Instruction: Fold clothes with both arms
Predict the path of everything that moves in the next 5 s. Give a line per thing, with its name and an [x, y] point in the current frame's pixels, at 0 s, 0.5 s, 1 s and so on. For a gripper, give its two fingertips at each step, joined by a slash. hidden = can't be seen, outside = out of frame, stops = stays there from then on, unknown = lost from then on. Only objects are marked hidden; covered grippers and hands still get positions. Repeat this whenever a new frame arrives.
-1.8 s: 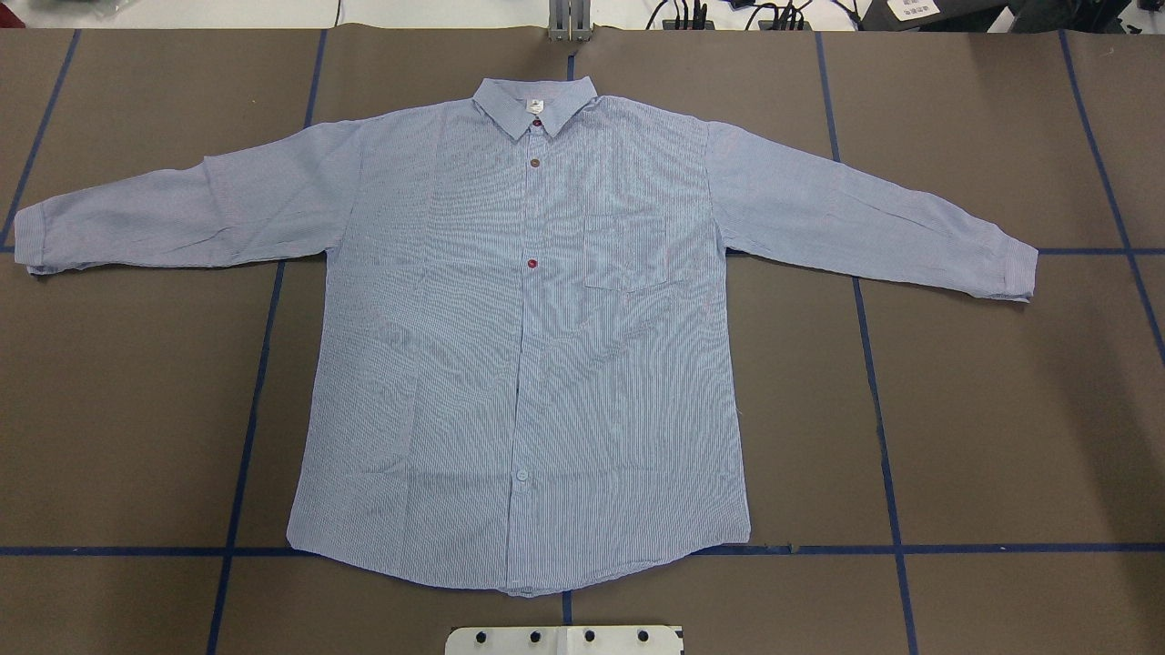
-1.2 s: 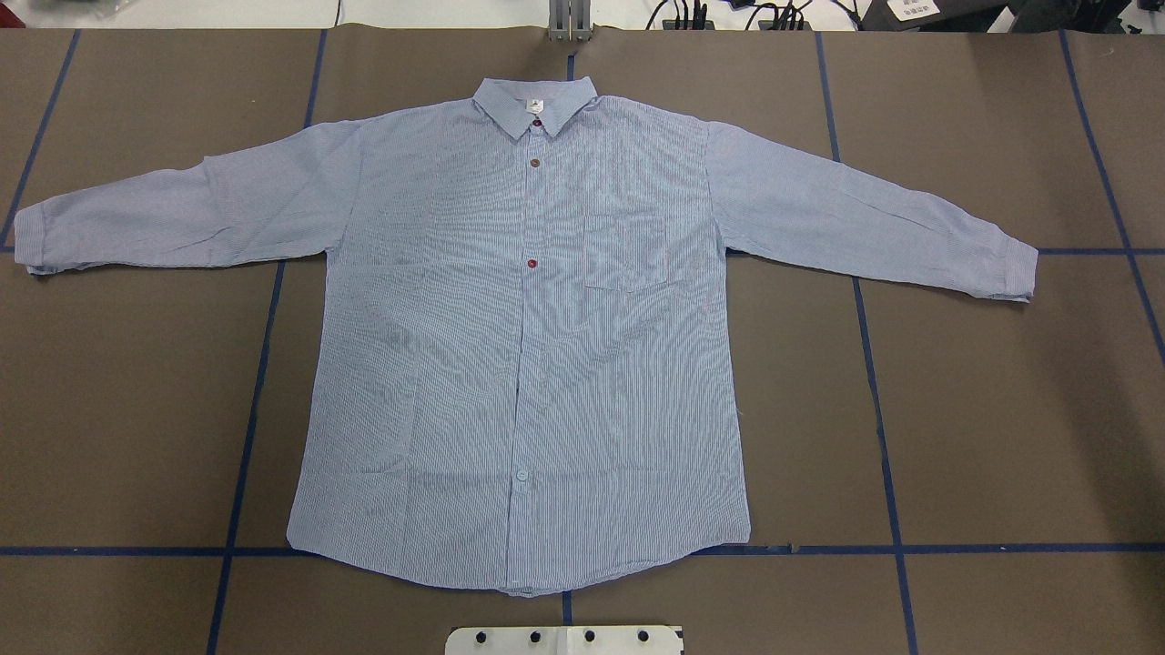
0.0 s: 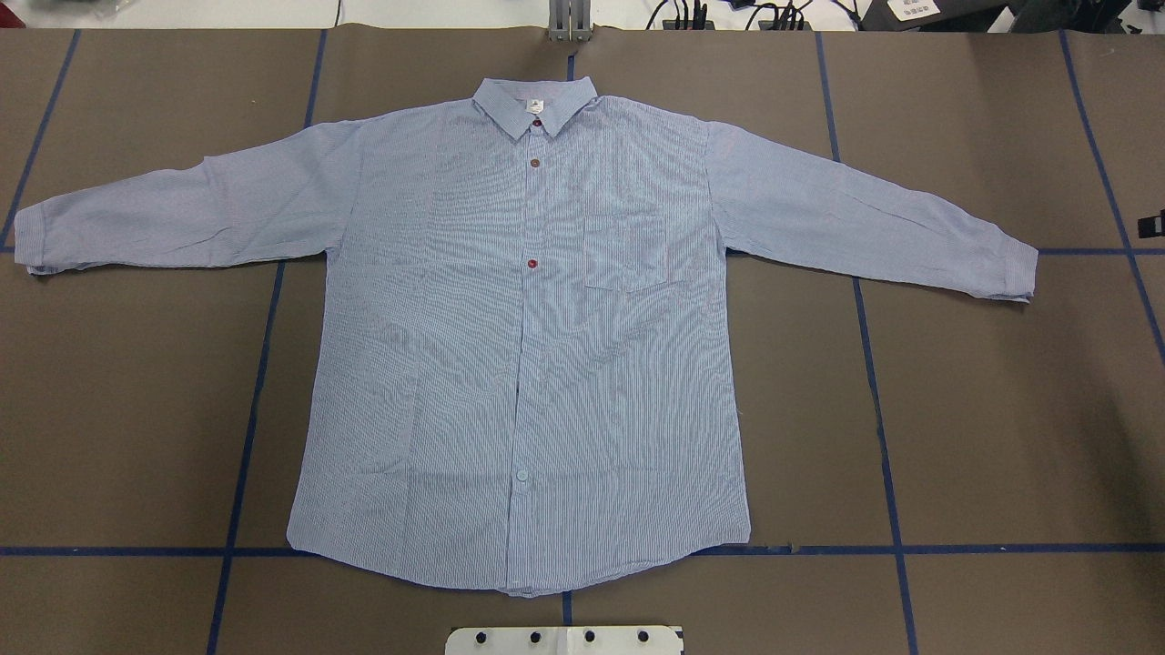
light blue striped shirt: [522, 324] [522, 324] [522, 324] [522, 324] [522, 324] [522, 324] [521, 324] [510, 325] [491, 326] [479, 329] [473, 332]
robot's right gripper: [1145, 229]/outside [1032, 236]/[1088, 243] [1001, 251]/[1052, 263] [1019, 272]/[1068, 283] [1007, 280]/[1049, 290] [1007, 280]/[1028, 285] [1013, 280]/[1013, 280] [912, 210]/[912, 210] [710, 164]/[711, 164] [544, 149]/[545, 149] [447, 180]/[448, 181]

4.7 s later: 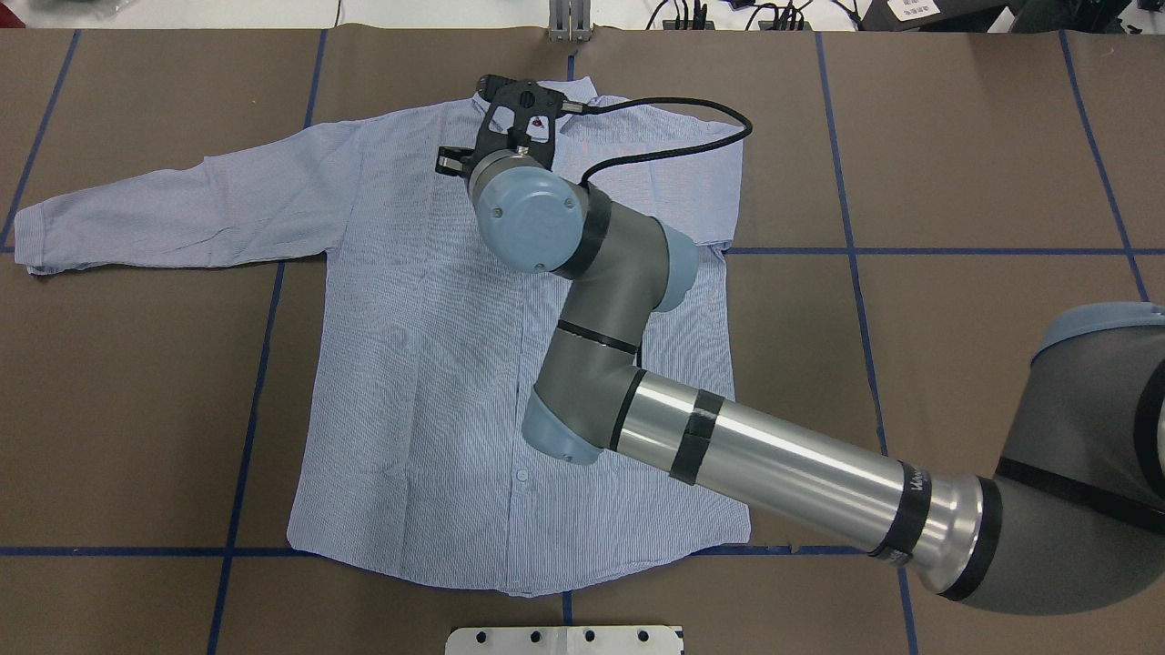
robot's left gripper: outside outside outside outside outside outside outside outside/[13, 226] outside/[42, 242] [12, 253]/[54, 250] [23, 244]/[61, 241]
robot's right gripper: [488, 159]/[488, 159] [425, 190]/[426, 190] [387, 196]/[418, 200] [452, 155]/[522, 159] [643, 98]/[716, 91] [898, 98]/[968, 80] [1073, 125]/[1144, 111] [1104, 133]/outside stops

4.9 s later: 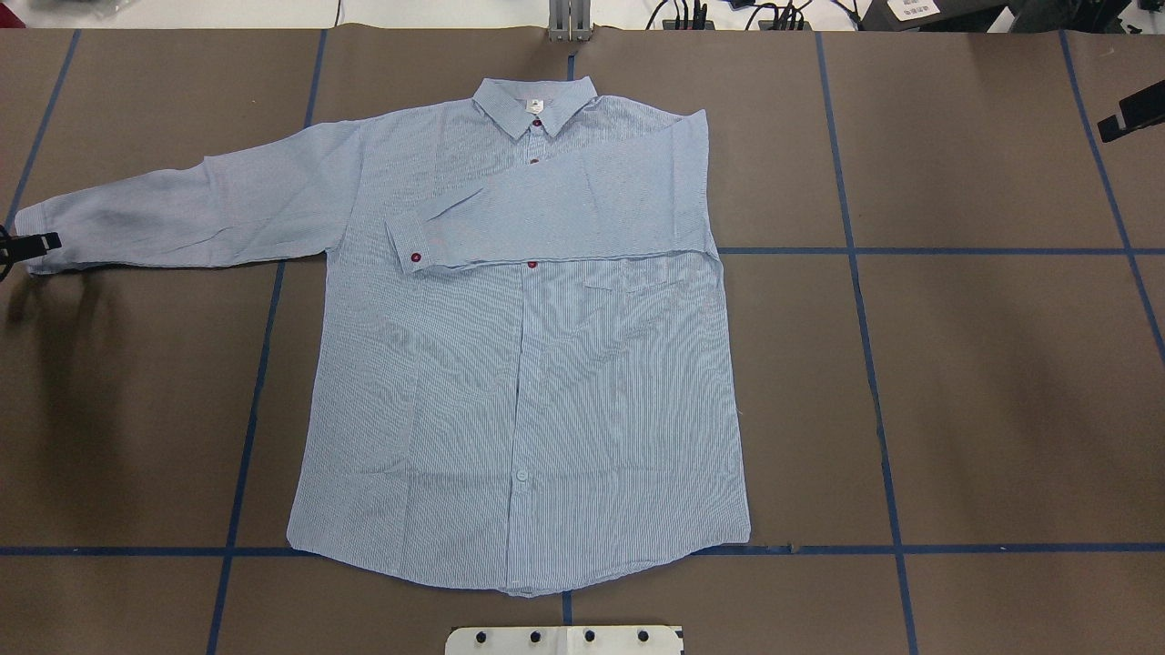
light blue striped shirt: [470, 333] [471, 333] [474, 333] [487, 334] [500, 336] [514, 343] [523, 348] stops
robot's left gripper: [21, 245]/[60, 242] [35, 243]/[55, 241] [72, 221]/[73, 221] [168, 169]/[169, 169] [336, 119]/[337, 119] [491, 127]/[492, 127] [575, 170]/[576, 170] [616, 206]/[618, 207] [603, 222]/[647, 226] [500, 236]/[567, 258] [365, 268]/[432, 298]
robot's right gripper: [1105, 133]/outside [1104, 130]/outside [1104, 129]/outside [1105, 129]/outside [1105, 129]/outside [1105, 130]/outside [1105, 130]/outside [1105, 130]/outside [1044, 132]/[1116, 129] [892, 188]/[964, 197] [763, 317]/[840, 331]

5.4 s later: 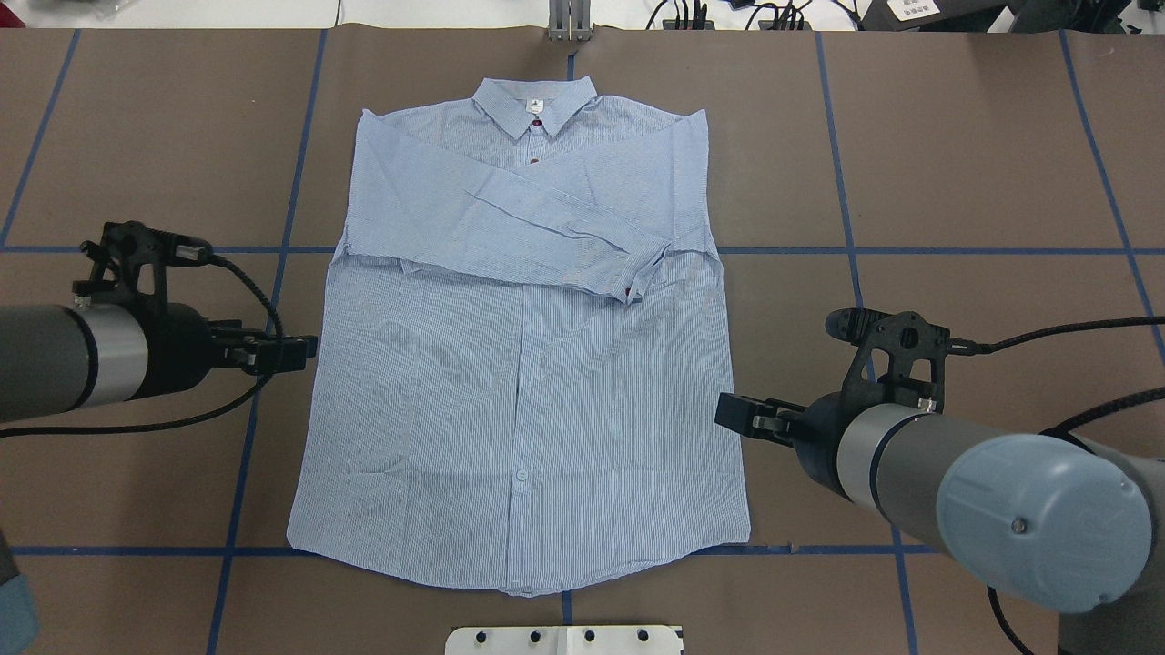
robot's left gripper: [245, 330]/[315, 346] [219, 434]/[286, 434] [242, 504]/[307, 498] [281, 514]/[335, 509] [287, 515]/[329, 512] [289, 521]/[328, 519] [290, 526]/[326, 524] [293, 528]/[321, 526] [307, 528]/[308, 528] [318, 533]/[319, 533] [321, 533]/[322, 533]
robot's right gripper: [730, 404]/[813, 420] [719, 423]/[800, 439] [717, 423]/[799, 440] [717, 423]/[799, 440] [718, 422]/[799, 439] [718, 420]/[800, 437] [718, 419]/[800, 436] [718, 420]/[801, 436] [719, 429]/[800, 445] [728, 469]/[804, 481] [737, 504]/[795, 512]

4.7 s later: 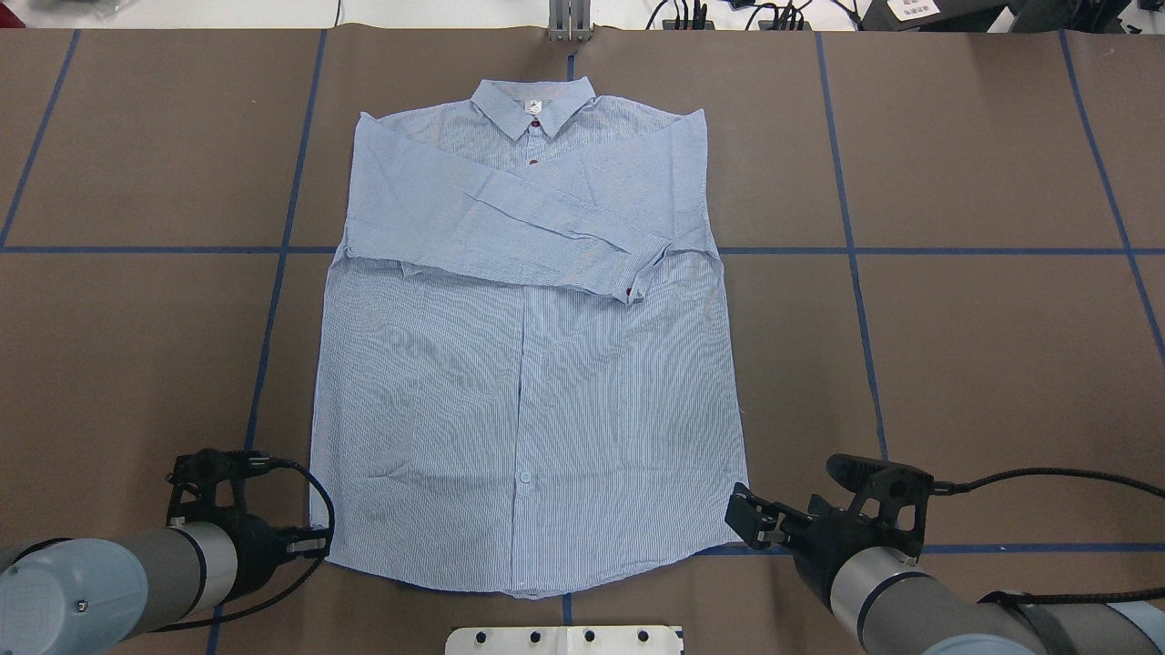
light blue striped shirt: [526, 349] [526, 349] [526, 349] [526, 349] [526, 349] [526, 349] [526, 349] [528, 354] [524, 405] [522, 386] [522, 327]
robot's left gripper: [321, 533]/[322, 533] [321, 533]/[322, 533] [320, 533]/[321, 533] [320, 533]/[321, 533] [320, 533]/[321, 533] [319, 533]/[321, 533] [320, 532]/[320, 532] [324, 533]/[325, 533] [282, 550]/[283, 550] [235, 500]/[236, 500] [293, 357]/[294, 357]
robot's right gripper: [736, 490]/[807, 500] [734, 508]/[765, 512] [729, 510]/[753, 513] [733, 509]/[758, 512] [736, 512]/[766, 516] [726, 516]/[753, 519] [724, 517]/[745, 519] [730, 512]/[731, 512] [772, 523]/[774, 523] [784, 478]/[786, 478] [729, 334]/[730, 334]

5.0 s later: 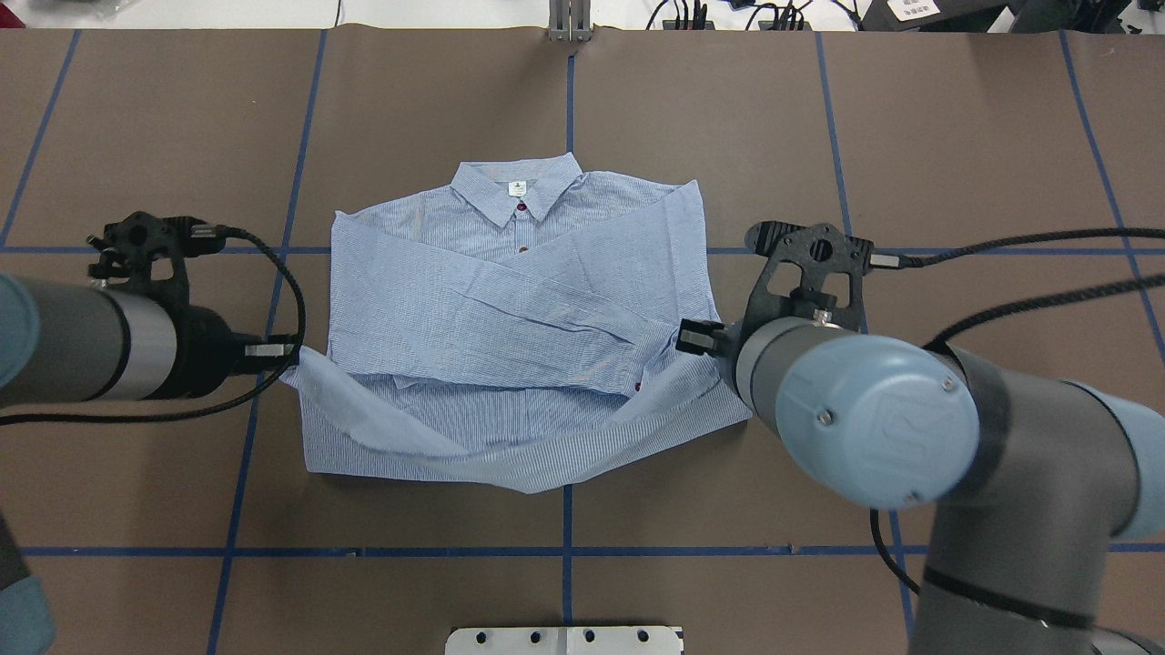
light blue striped shirt: [522, 327] [518, 312] [517, 304] stops
robot's left gripper: [292, 358]/[294, 358] [308, 273]/[309, 273] [318, 244]/[319, 244] [323, 229]/[324, 229] [315, 220]/[316, 220] [303, 206]/[334, 214] [262, 233]/[328, 251] [270, 333]/[333, 344] [293, 384]/[348, 385] [304, 400]/[353, 401] [309, 409]/[356, 412]
robot's right gripper: [729, 334]/[730, 335] [711, 230]/[712, 230] [677, 195]/[678, 195] [695, 186]/[696, 186] [703, 188]/[706, 188] [671, 170]/[714, 172] [666, 165]/[735, 168] stops

